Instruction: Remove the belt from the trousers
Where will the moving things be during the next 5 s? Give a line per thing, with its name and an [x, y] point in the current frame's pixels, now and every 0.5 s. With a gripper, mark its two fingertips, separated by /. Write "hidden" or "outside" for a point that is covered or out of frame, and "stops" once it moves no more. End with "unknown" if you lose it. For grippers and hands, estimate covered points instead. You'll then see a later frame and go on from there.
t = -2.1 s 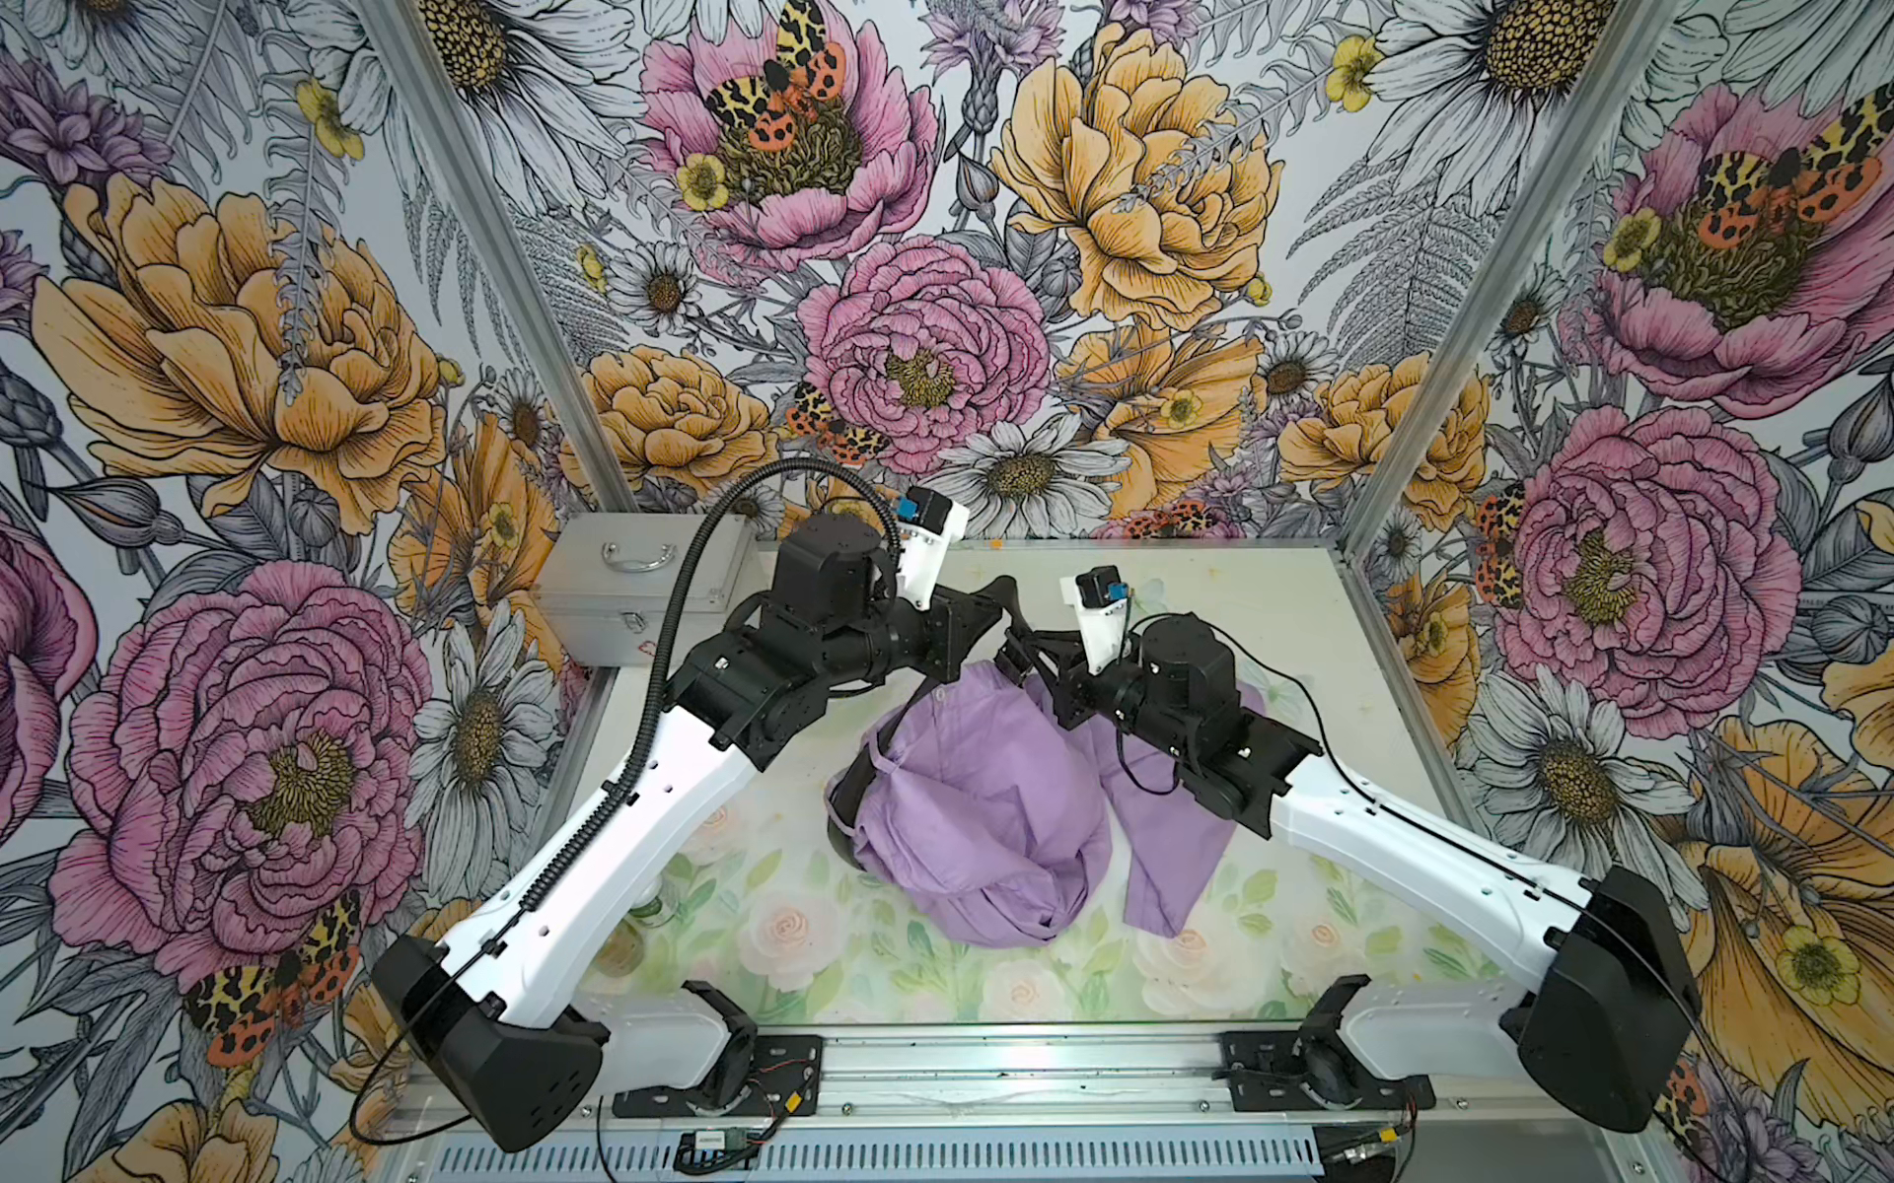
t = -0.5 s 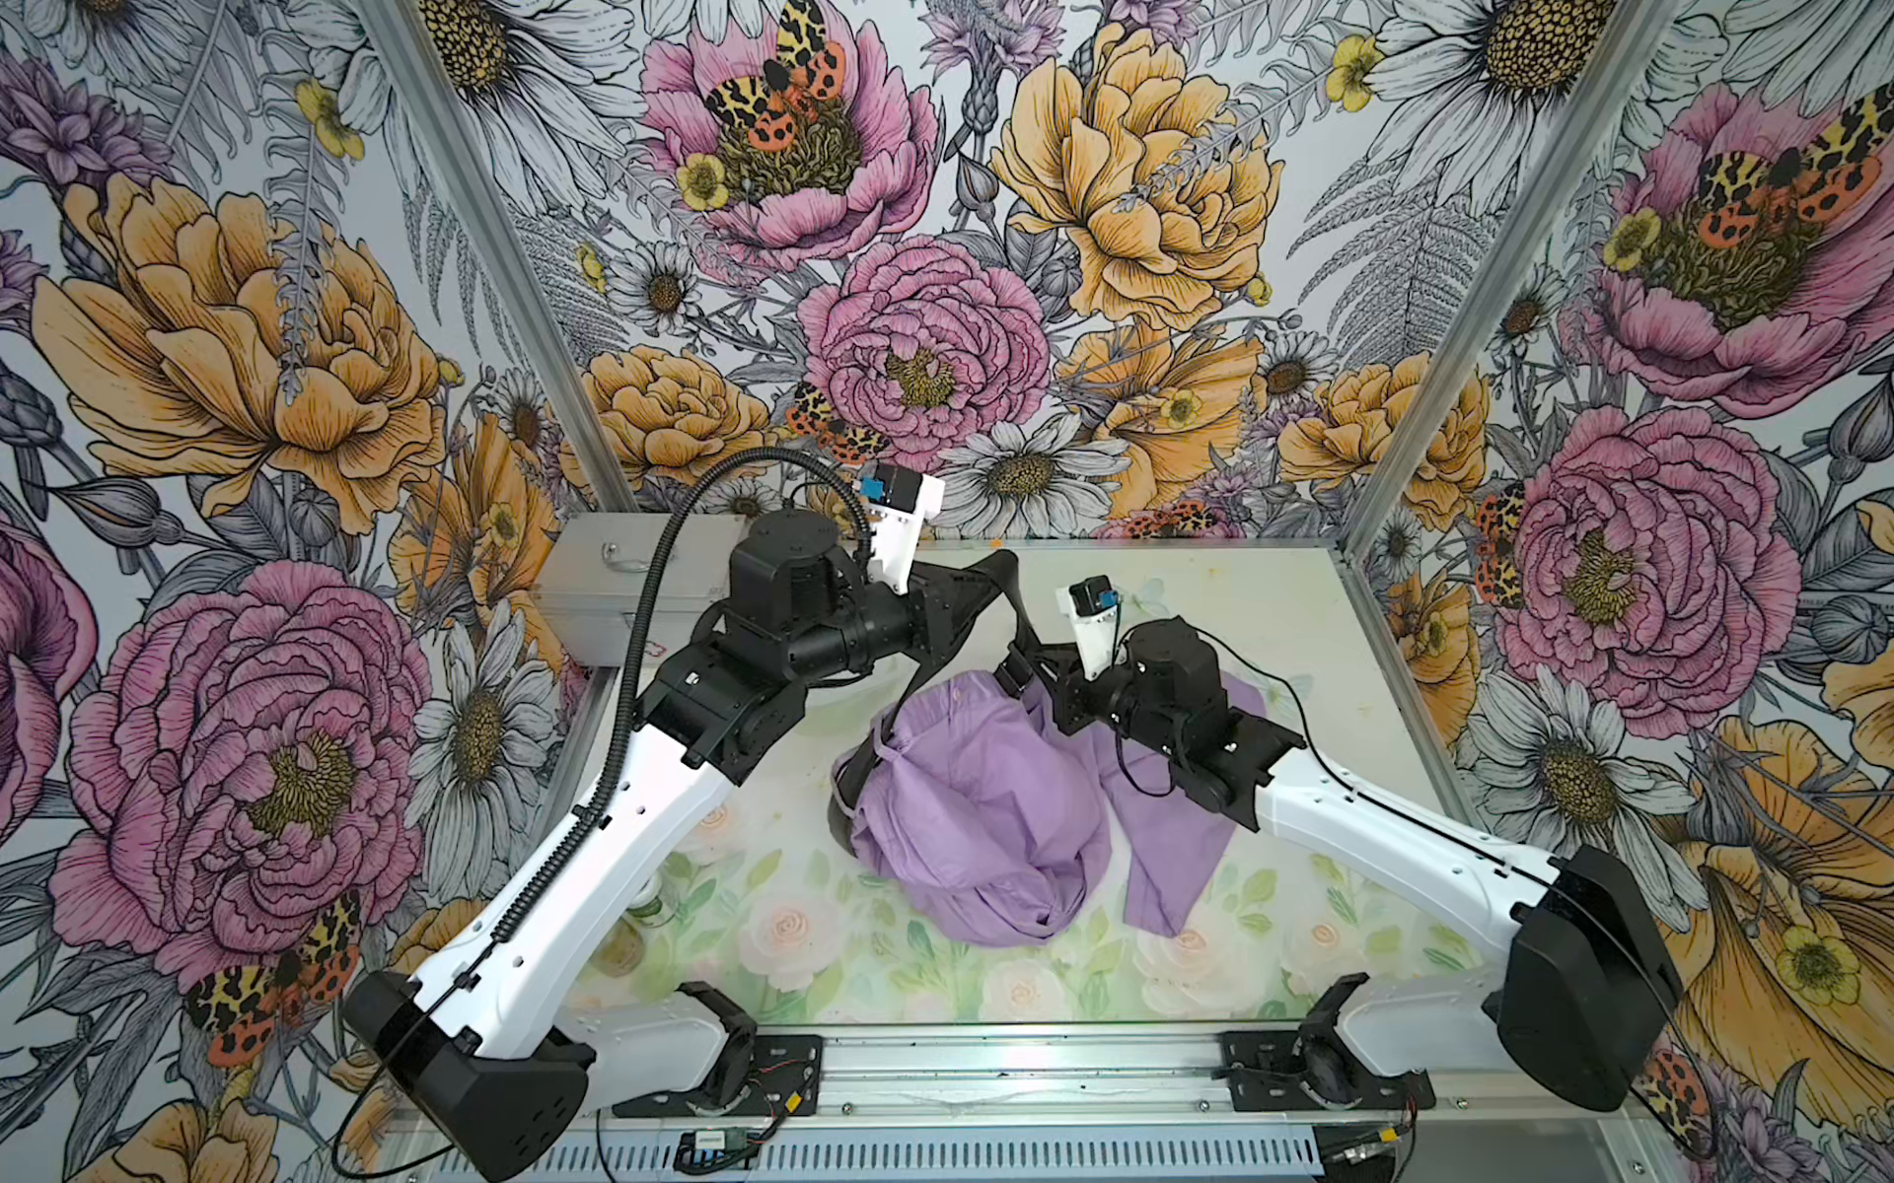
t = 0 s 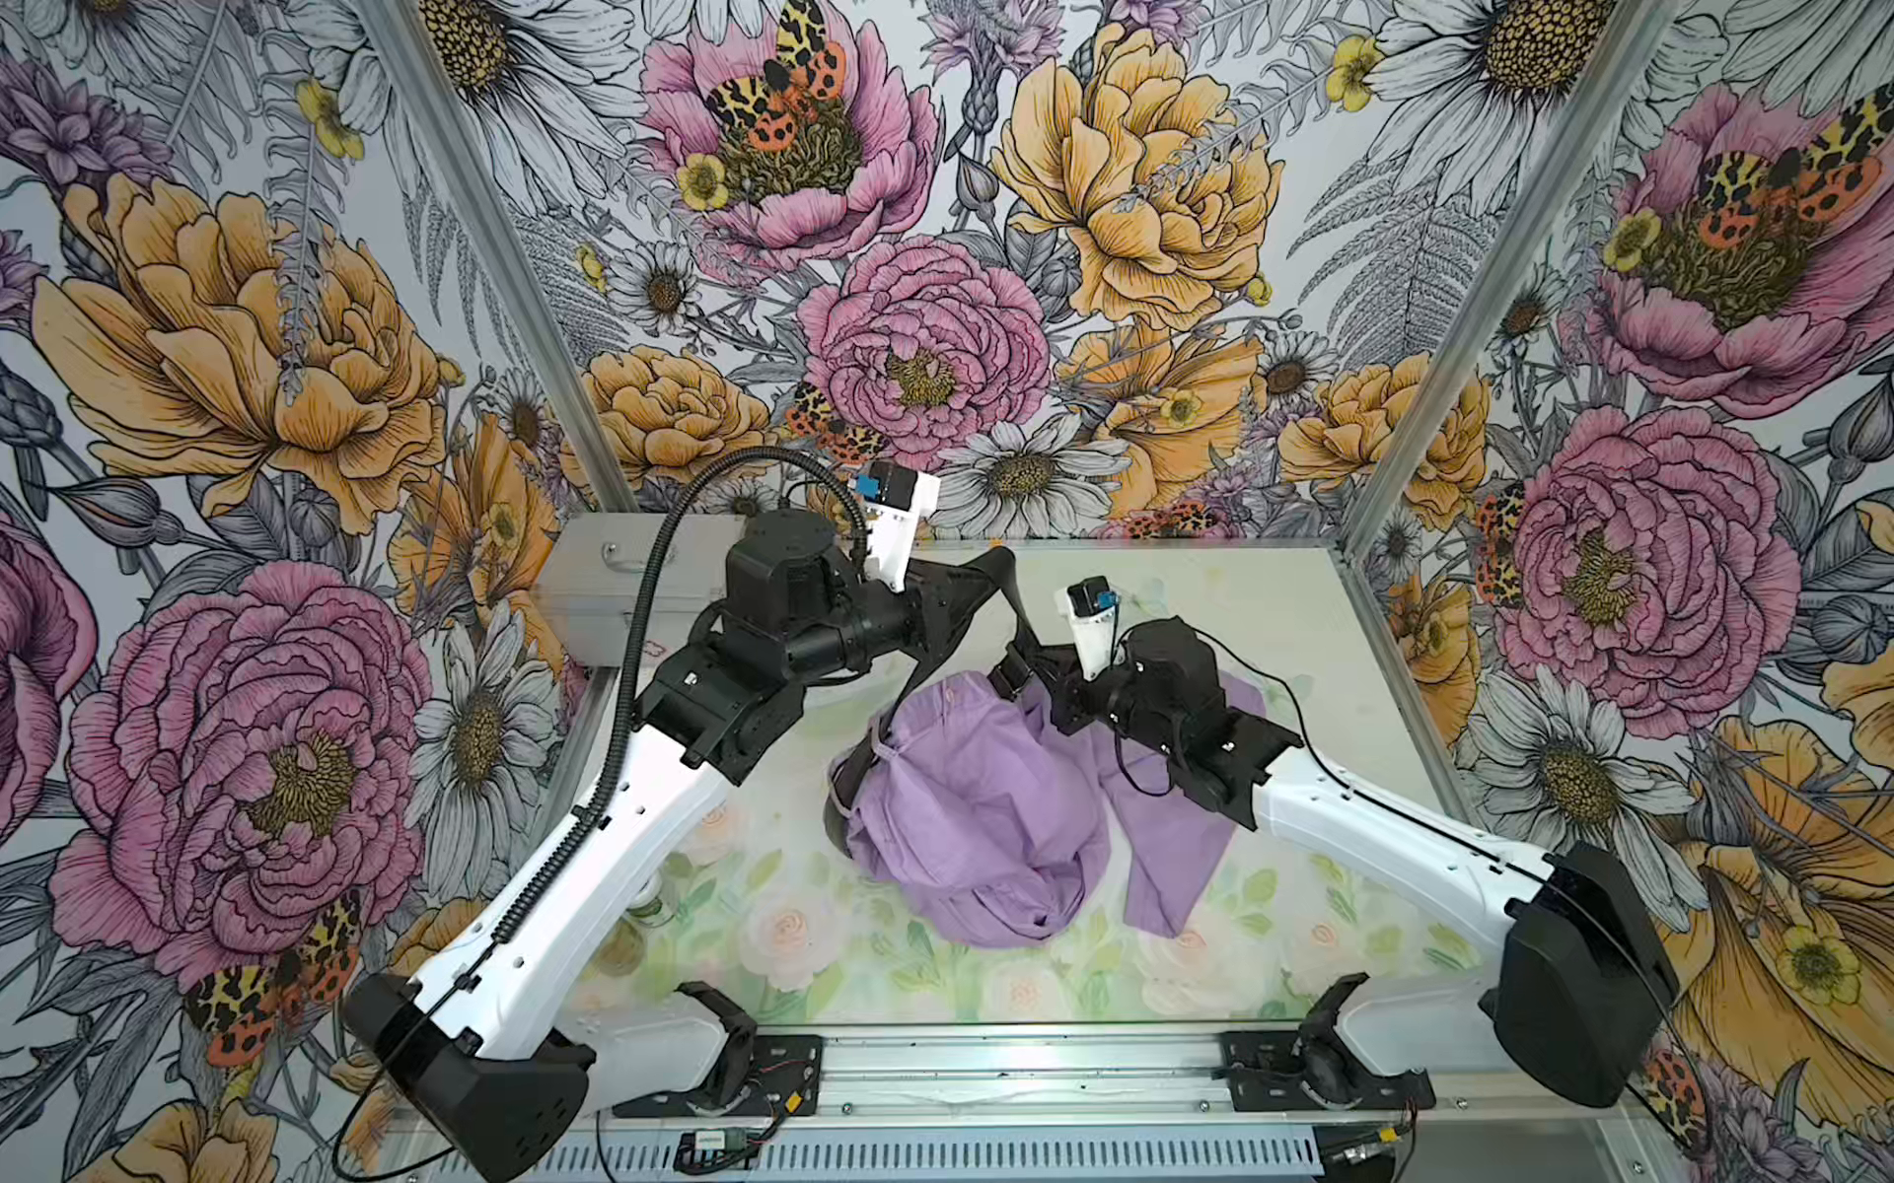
black belt: [929, 683] [932, 668] [943, 630] [953, 591] [891, 672] [899, 709] [909, 715] [917, 717] [929, 716] [1004, 675] [1028, 657]
purple trousers: [1030, 804] [1030, 807] [1036, 810] [1042, 813] [1026, 811] [1029, 810] [1030, 809] [1030, 808] [1031, 806] [1059, 783] [1070, 776]
robot's left gripper: [995, 576]/[998, 577] [996, 556]/[998, 558] [978, 519]/[980, 521] [918, 476]/[921, 478] [892, 600]/[894, 599] [895, 630]/[937, 623] [987, 620]/[1033, 673] [1068, 692]/[1089, 753] [1099, 687]/[1113, 719] [1146, 584]/[1166, 613] [1199, 563]/[1217, 595]
robot's right gripper: [1031, 659]/[1036, 657] [1039, 676]/[1044, 674] [1061, 716]/[1066, 714] [1078, 729]/[1080, 728] [1113, 705]/[1114, 704] [1122, 711]/[1124, 710] [1123, 708]/[1125, 708] [1111, 709]/[1113, 708] [1111, 701]/[1132, 693] [1185, 708]/[1263, 706] [1090, 692]/[1155, 691]

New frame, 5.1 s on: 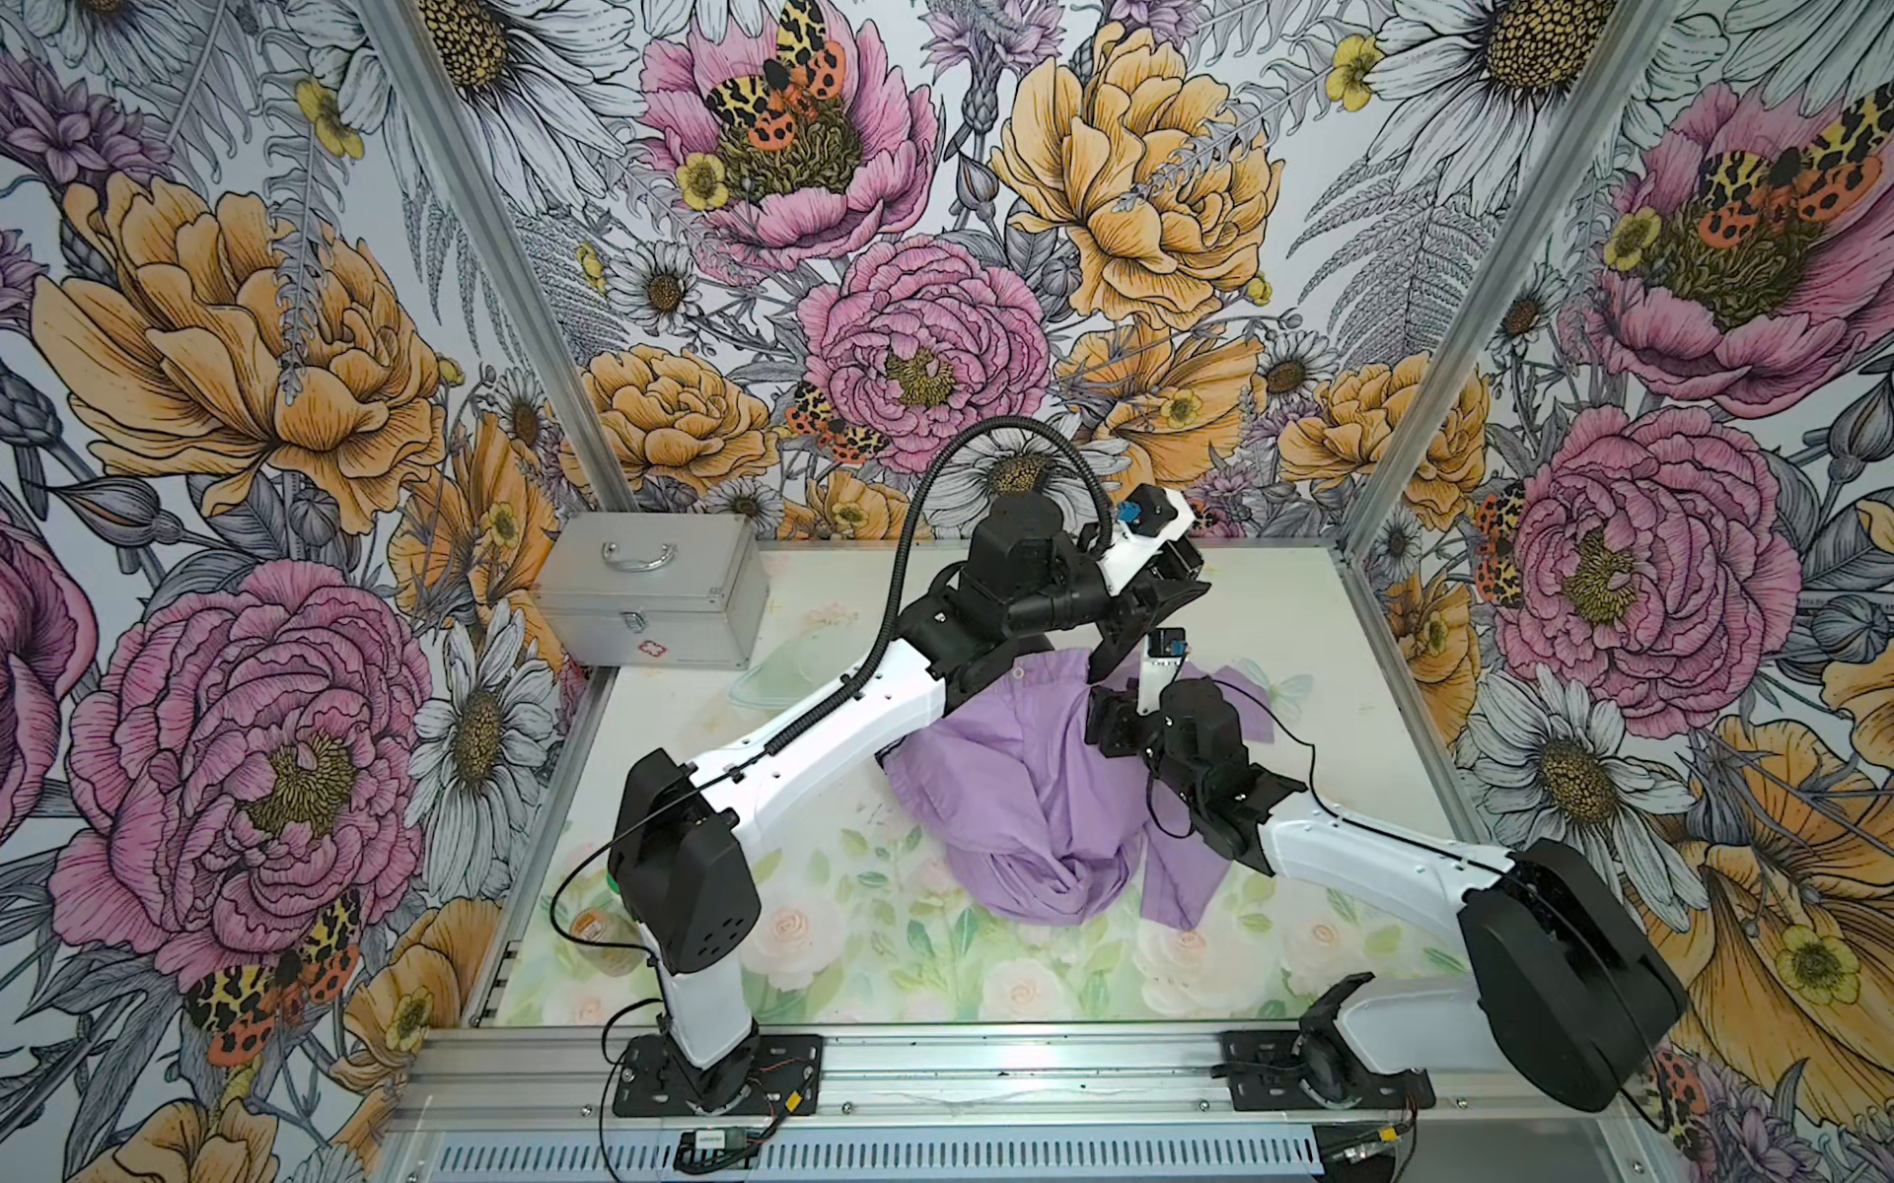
black belt: [1030, 654] [1034, 645] [1073, 651] [1067, 624] [1075, 626] [1072, 619] [1069, 628] [1061, 630] [1071, 630] [1080, 624] [1098, 621]
purple trousers: [1071, 775] [1099, 776] [1152, 773] [1171, 735] [1172, 730] [1167, 751] stops
robot's left gripper: [1189, 554]/[1208, 587] [1116, 525]/[1140, 559] [1038, 566]/[1059, 591] [1012, 654]/[1041, 691] [956, 636]/[1008, 692] [1020, 633]/[1062, 684] [1036, 699]/[1065, 736] [1003, 697]/[1046, 742] [1048, 684]/[1082, 721] [1073, 694]/[1093, 717] [1077, 672]/[1097, 696]
robot's right gripper: [1079, 685]/[1128, 684] [1091, 682]/[1094, 682] [1173, 668]/[1176, 667] [1146, 594]/[1149, 594] [1135, 576]/[1139, 575] [1131, 582]/[1134, 582] [1133, 595]/[1136, 595] [1137, 596]/[1141, 596] [1138, 598]/[1142, 598] [1136, 603]/[1149, 602] [1130, 684]/[1196, 666]

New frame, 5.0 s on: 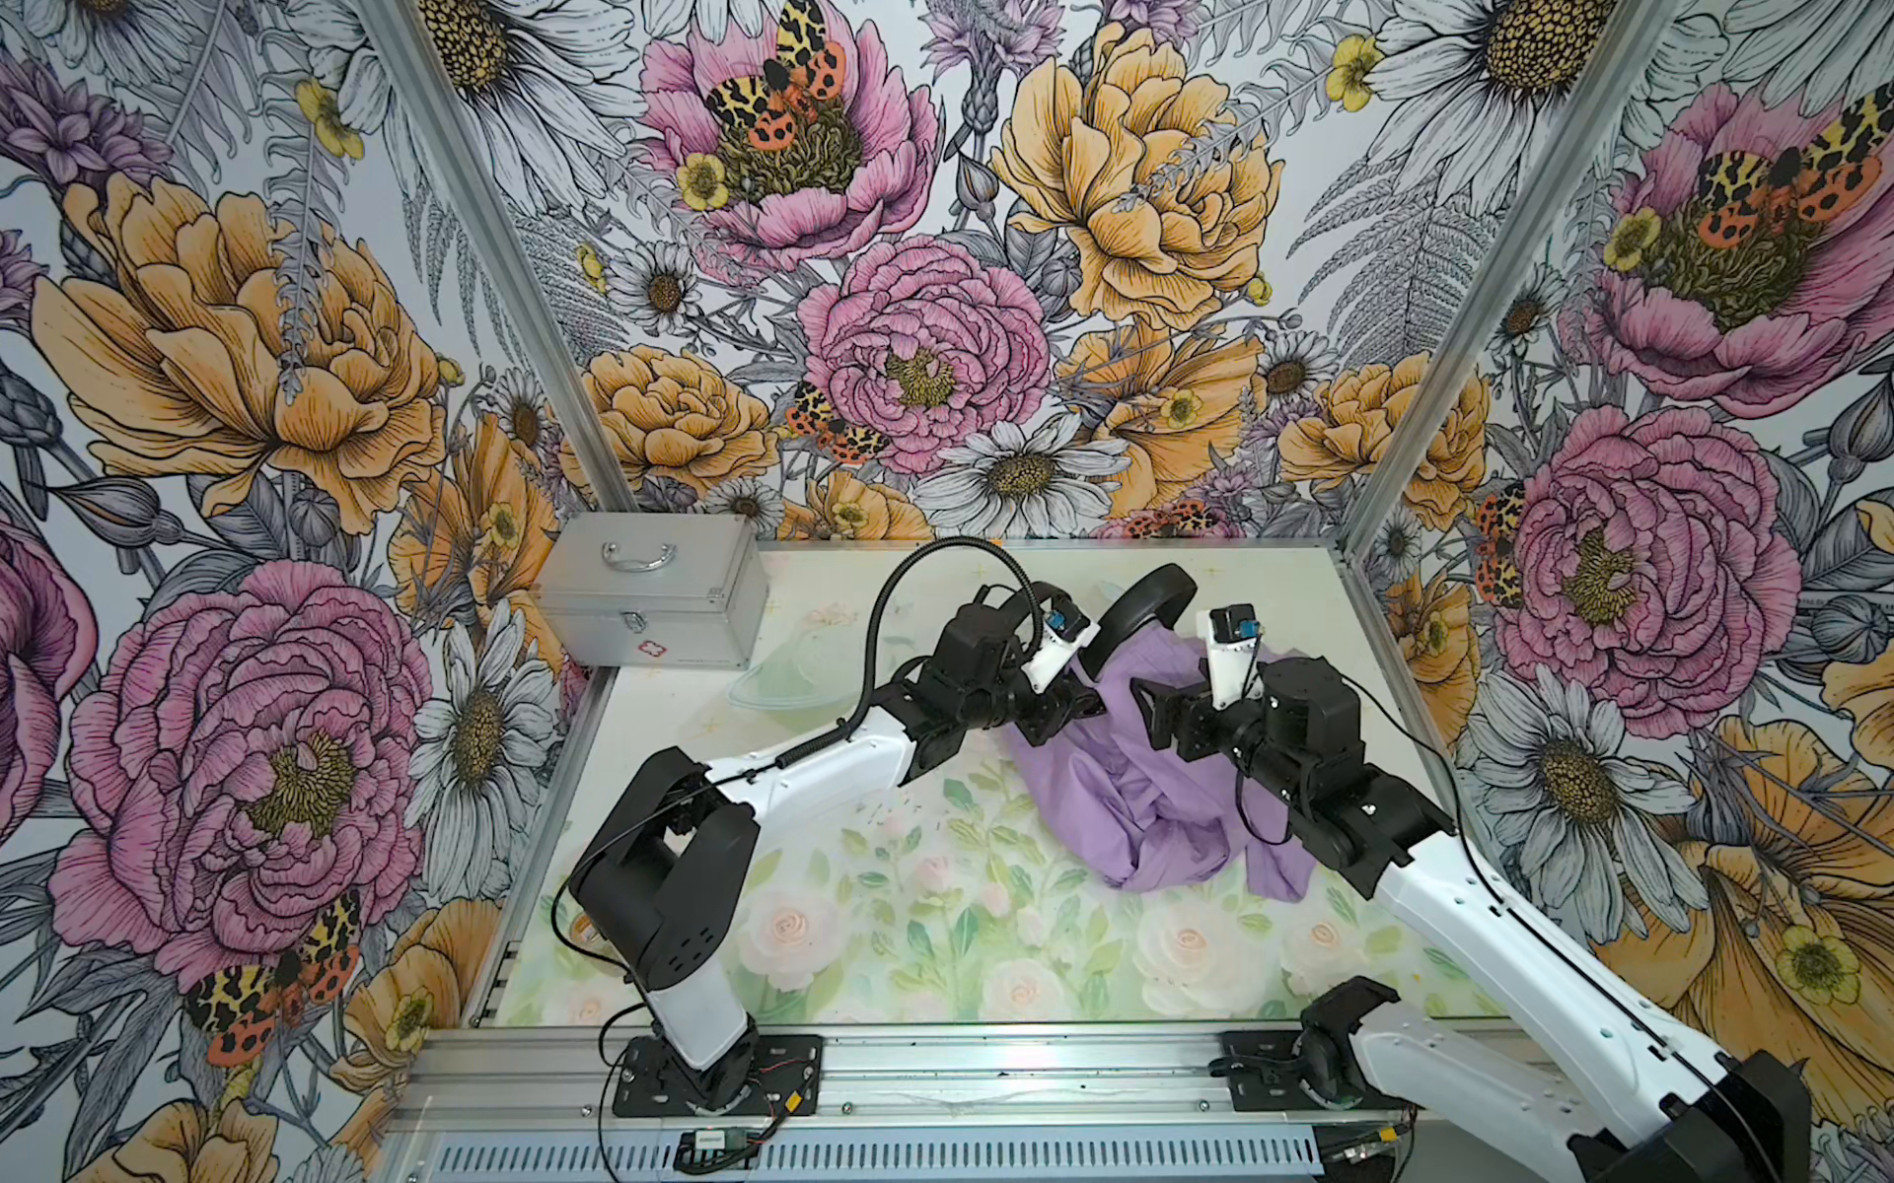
black belt: [1098, 621] [1100, 624] [1048, 662] [1027, 680] [1053, 692] [1064, 695] [1049, 667] [997, 652] [985, 640] [1022, 639] [1038, 641]
purple trousers: [1163, 763] [1172, 757] [1176, 759] [1173, 755] [1189, 754] [1193, 752] [1193, 742] [1209, 742] stops
robot's left gripper: [1077, 672]/[1097, 696] [1076, 664]/[1096, 688] [976, 680]/[999, 706] [936, 719]/[960, 738] [1005, 665]/[1041, 706] [1079, 670]/[1106, 699] [1066, 668]/[1072, 674] [900, 657]/[906, 661] [977, 651]/[1023, 709] [1084, 579]/[1110, 641] [1113, 568]/[1126, 616]
robot's right gripper: [1130, 684]/[1196, 666] [1133, 716]/[1151, 709] [1205, 649]/[1207, 649] [1174, 643]/[1177, 643] [1154, 641]/[1157, 641] [1167, 637]/[1169, 638] [1208, 628]/[1210, 628] [1223, 623]/[1226, 623] [1201, 625]/[1203, 626] [1186, 627]/[1188, 627] [1193, 645]/[1195, 645]

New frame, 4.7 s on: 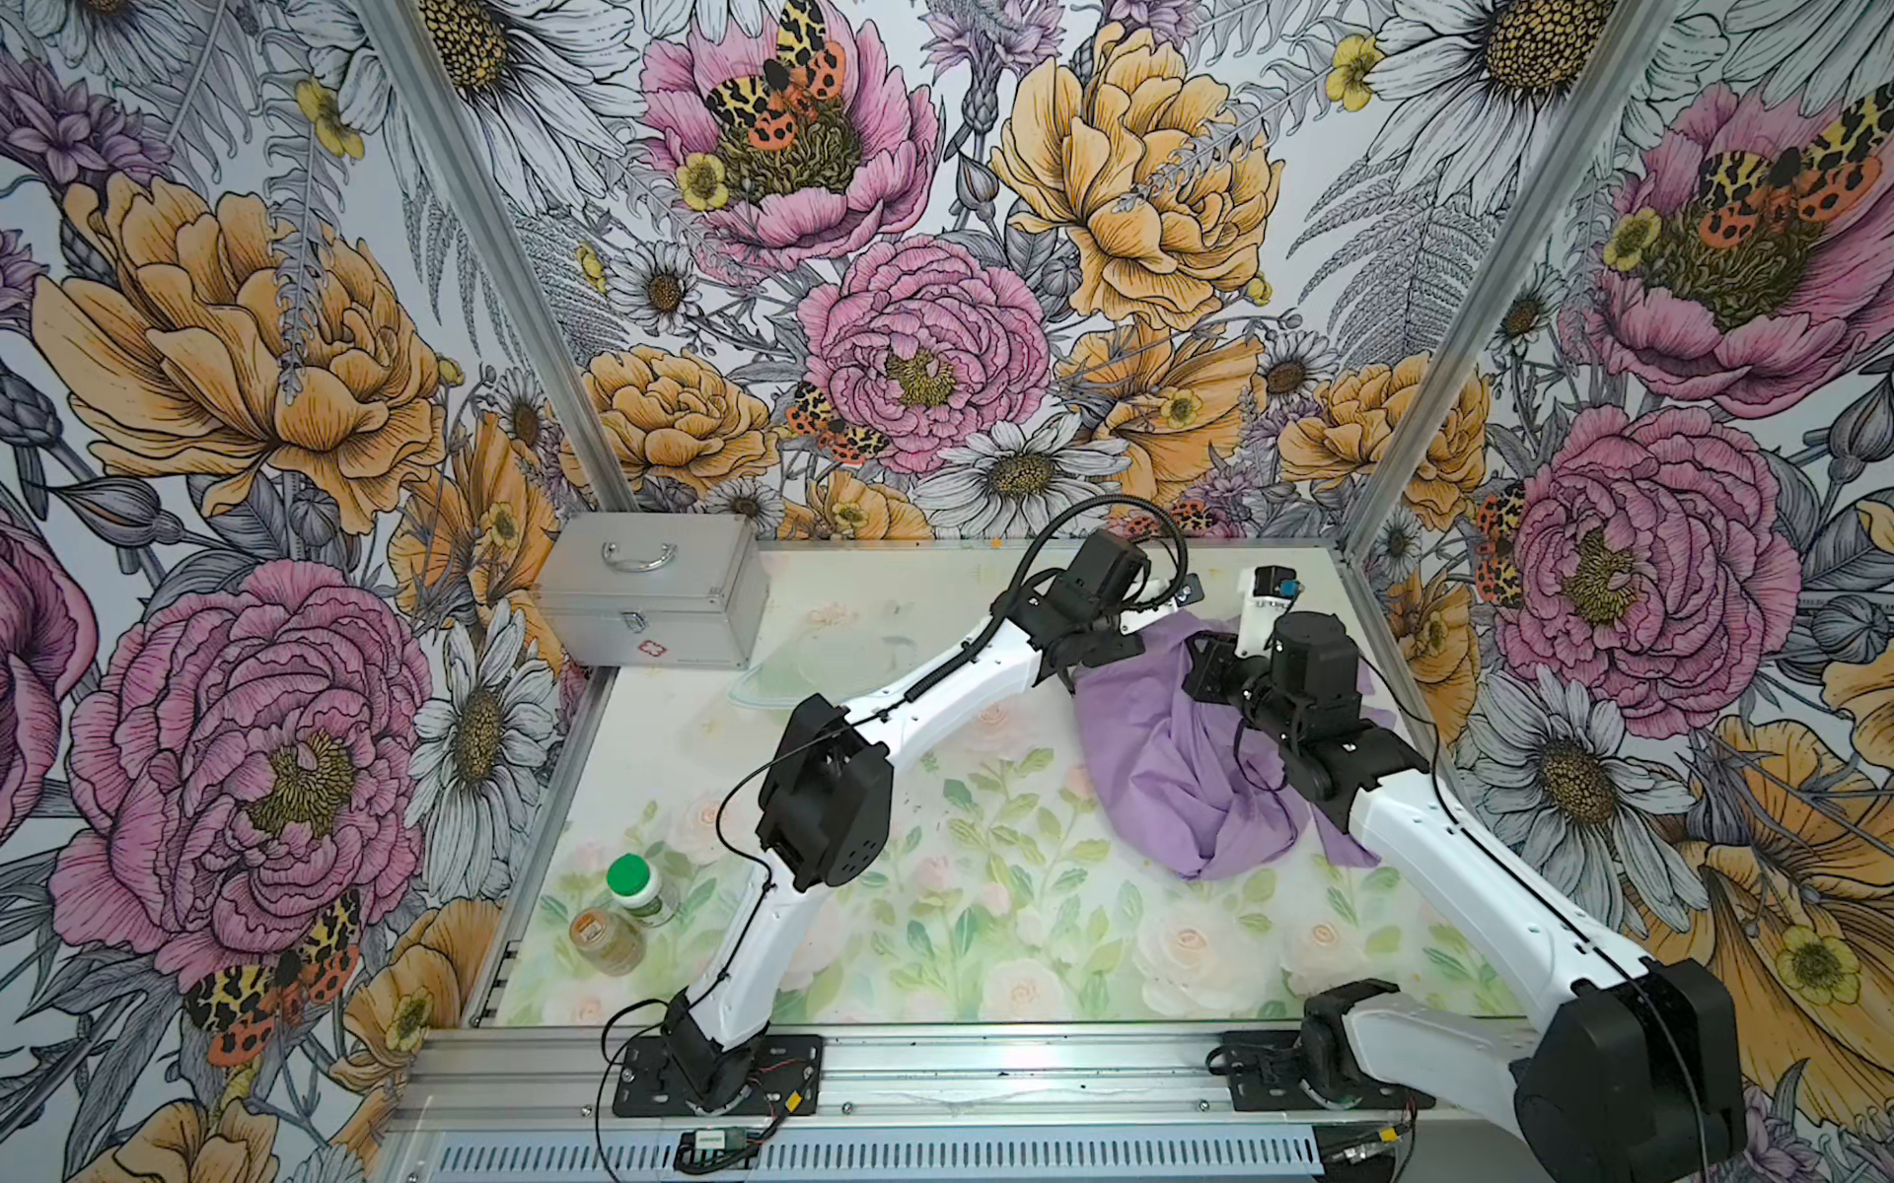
black belt: [1036, 639] [1039, 642] [1037, 642] [1012, 630] [953, 645] [962, 686] [964, 691] [965, 674] [926, 635] [907, 691] [899, 742]
robot's left gripper: [1110, 582]/[1126, 631] [1098, 574]/[1112, 629] [1108, 566]/[1111, 580] [1008, 550]/[1010, 553] [848, 560]/[853, 562] [900, 586]/[950, 637] [1086, 586]/[1107, 644] [1108, 584]/[1109, 586] [895, 391]/[897, 393] [914, 465]/[917, 466] [939, 602]/[962, 622]
robot's right gripper: [1186, 635]/[1189, 636] [1194, 647]/[1197, 647] [1191, 654]/[1193, 654] [1243, 651]/[1245, 652] [1251, 654]/[1253, 655] [1209, 661]/[1211, 661] [1190, 694]/[1192, 694] [1208, 704]/[1210, 704] [1217, 701]/[1219, 701] [1162, 659]/[1196, 662] [1199, 632]/[1257, 634]

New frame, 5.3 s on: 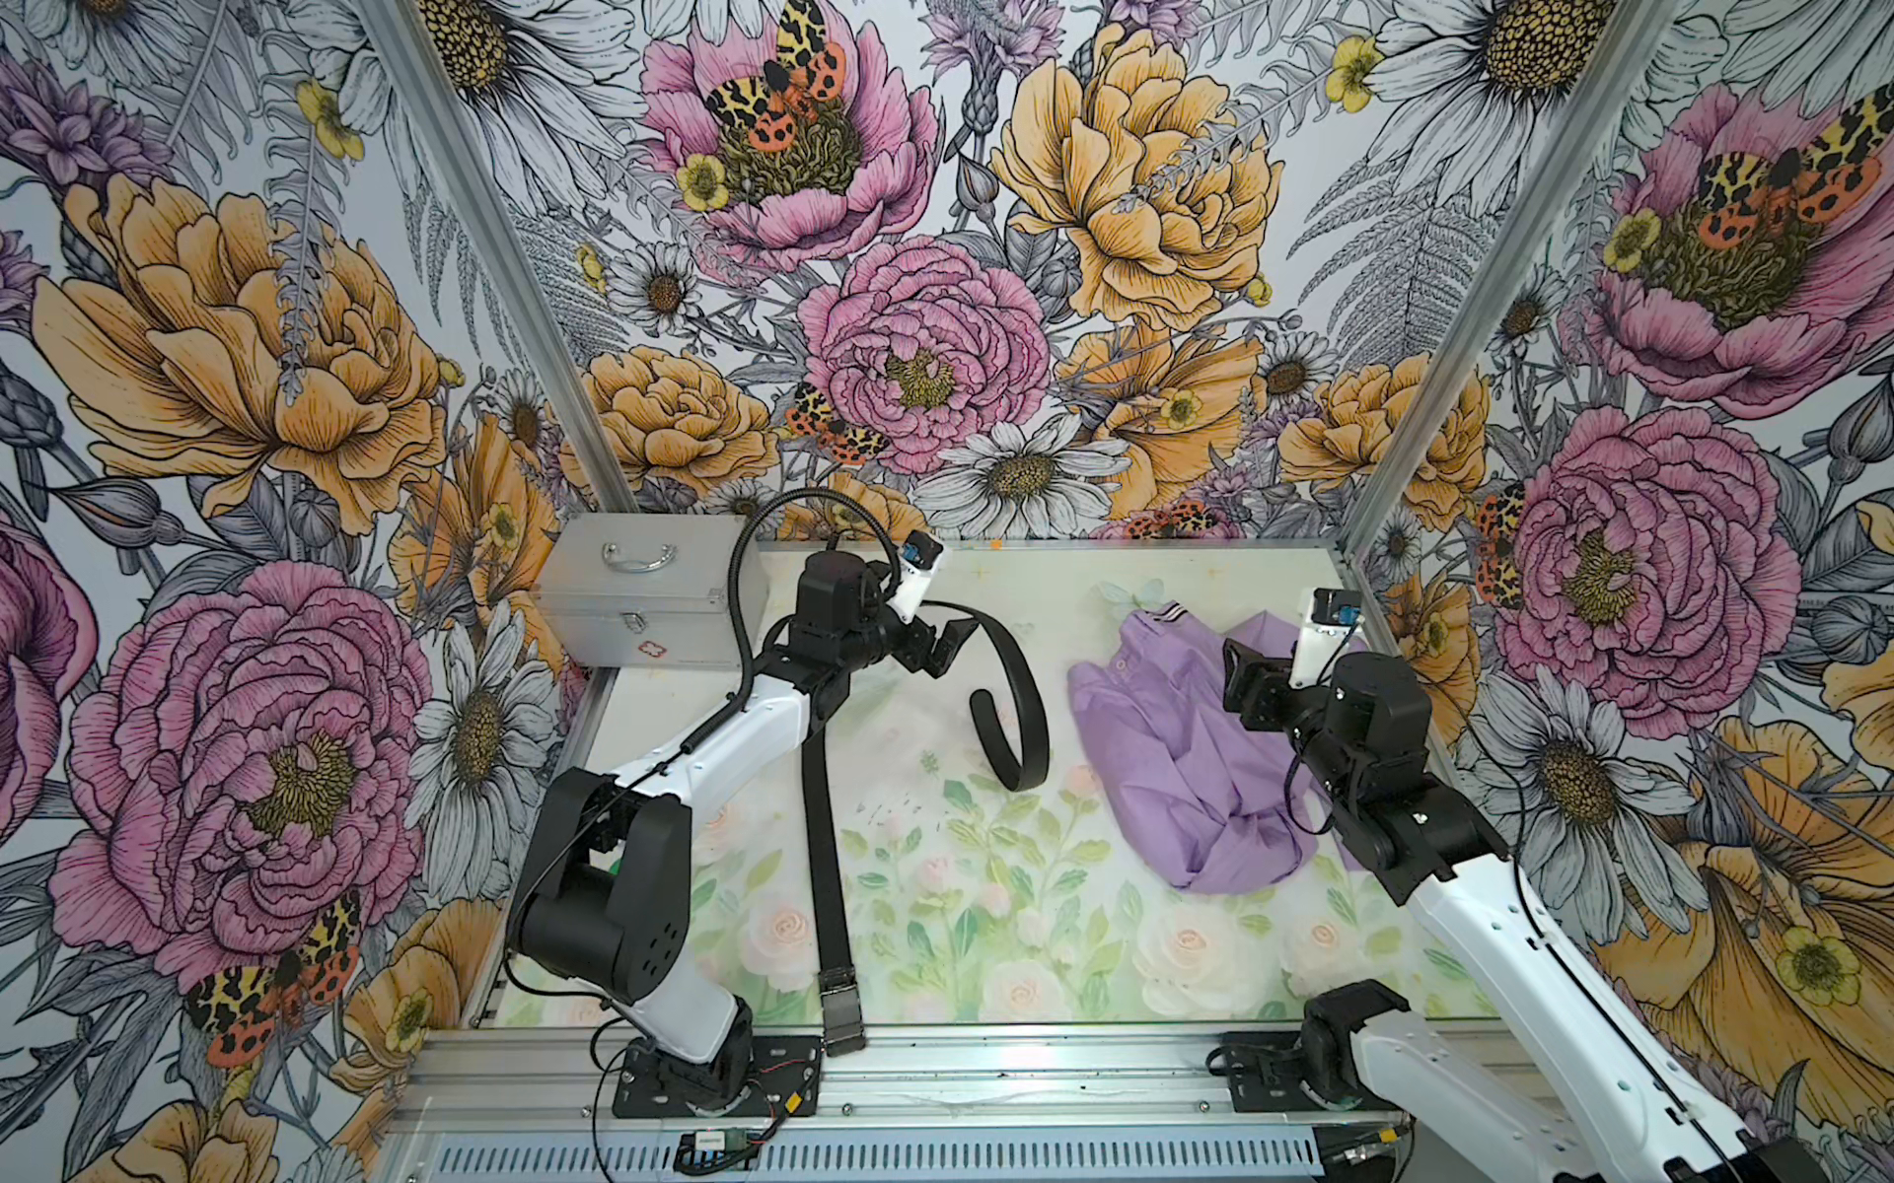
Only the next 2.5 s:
black belt: [903, 769] [953, 754] stops
robot's left gripper: [923, 578]/[977, 622] [844, 567]/[912, 594] [765, 713]/[838, 724] [726, 706]/[799, 705] [723, 686]/[796, 683] [722, 686]/[795, 683]
robot's right gripper: [1227, 643]/[1292, 646] [1265, 676]/[1354, 693] [1285, 724]/[1369, 749] [1261, 700]/[1337, 718] [1236, 679]/[1312, 687] [1236, 681]/[1312, 689]

